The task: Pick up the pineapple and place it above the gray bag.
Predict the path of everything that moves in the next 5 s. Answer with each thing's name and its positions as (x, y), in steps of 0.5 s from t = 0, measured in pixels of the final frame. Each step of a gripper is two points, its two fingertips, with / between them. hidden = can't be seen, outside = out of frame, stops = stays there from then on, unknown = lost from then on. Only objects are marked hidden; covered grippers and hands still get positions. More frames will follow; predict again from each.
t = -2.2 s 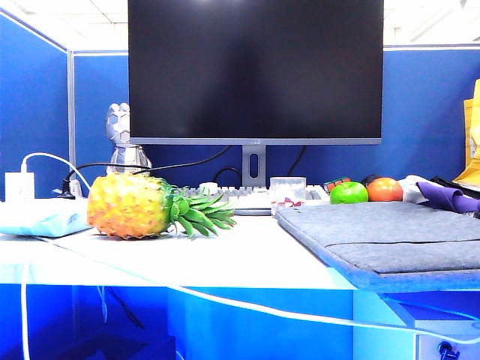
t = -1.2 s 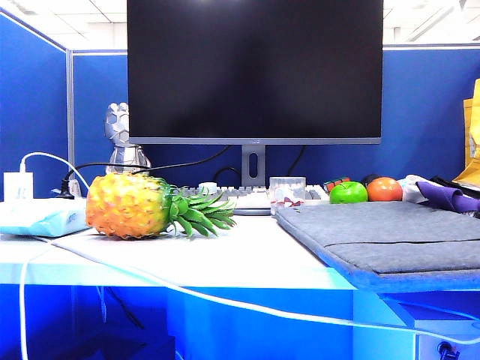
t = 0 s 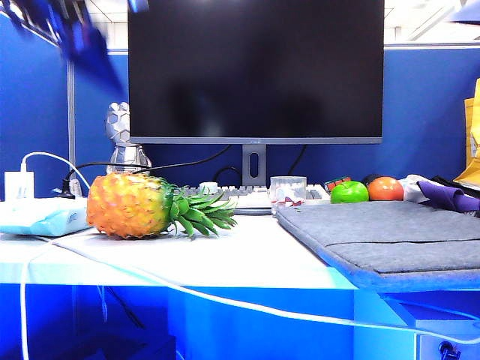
pineapple: (155, 207) (155, 207) (155, 207) (155, 206) (157, 202) (211, 142) (313, 66) (342, 101) (353, 135) (362, 160) (365, 161)
robot's left gripper: (122, 90)/(129, 103) (181, 132)/(178, 159) (199, 159)/(195, 179) (197, 185)/(192, 208) (192, 216)/(190, 227) (260, 139)/(266, 146) outside (358, 61)/(365, 56) (365, 96)/(373, 91) (374, 126)/(382, 122) (375, 129)/(384, 125)
robot's right gripper: outside/(441, 18) outside/(384, 46) outside/(376, 37) outside/(370, 31) outside/(368, 29) outside/(370, 31) outside/(370, 19) outside/(417, 32) outside/(430, 38) outside/(431, 44) (418, 4)/(440, 58)

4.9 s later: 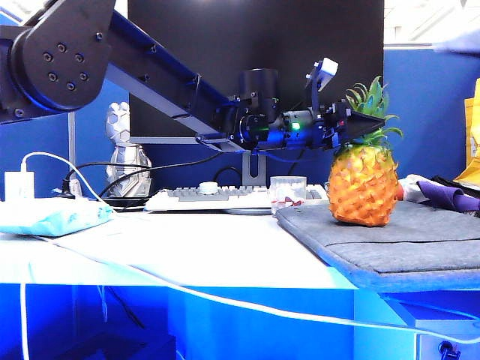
pineapple: (365, 161) (365, 161) (367, 161) (364, 161) (357, 161) (347, 162) (353, 162) (355, 162) (338, 163) (326, 165) (344, 163)
robot's left gripper: (375, 129)/(384, 125) (375, 130)/(384, 125) (372, 137)/(394, 122) (369, 135)/(392, 114) (357, 143)/(382, 129) (339, 143)/(367, 131) (354, 140)/(383, 125) (353, 111)/(381, 91) (318, 130)/(344, 112) (299, 135)/(324, 118) (345, 127)/(371, 107)
robot's right gripper: outside/(435, 49) (436, 77)/(478, 110) (436, 77)/(478, 108) (432, 70)/(473, 104) (421, 55)/(457, 93) (420, 52)/(455, 91) (420, 49)/(454, 88) (419, 49)/(454, 88) (419, 46)/(453, 86) (417, 38)/(450, 80) (413, 36)/(445, 78)

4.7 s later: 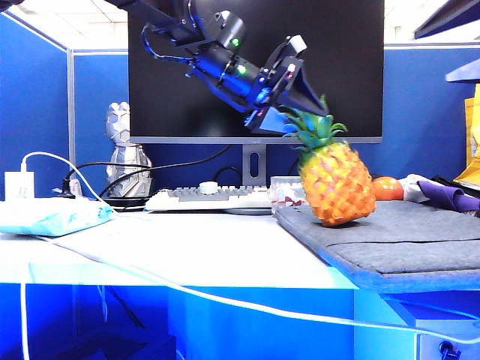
pineapple: (329, 164) (357, 161) (349, 162) (347, 163) (344, 163) (338, 164) (350, 162) (382, 160) (386, 159) (392, 162) (392, 163)
robot's left gripper: (307, 132)/(330, 113) (354, 129)/(382, 111) (337, 136)/(365, 118) (337, 140)/(363, 117) (329, 144)/(355, 125) (314, 153)/(340, 134) (333, 142)/(359, 129) (375, 123)/(376, 122) (371, 123)/(372, 123) (360, 122)/(385, 110) (352, 135)/(384, 116)

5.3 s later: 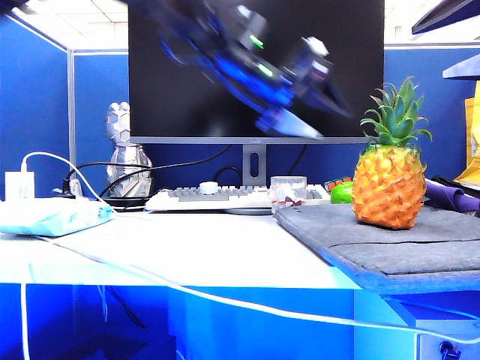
robot's left gripper: (318, 135)/(347, 113) (277, 31)/(284, 18) outside outside outside outside outside outside outside outside outside
robot's right gripper: (413, 31)/(444, 75) (436, 2)/(466, 42) outside outside outside outside outside outside outside outside outside

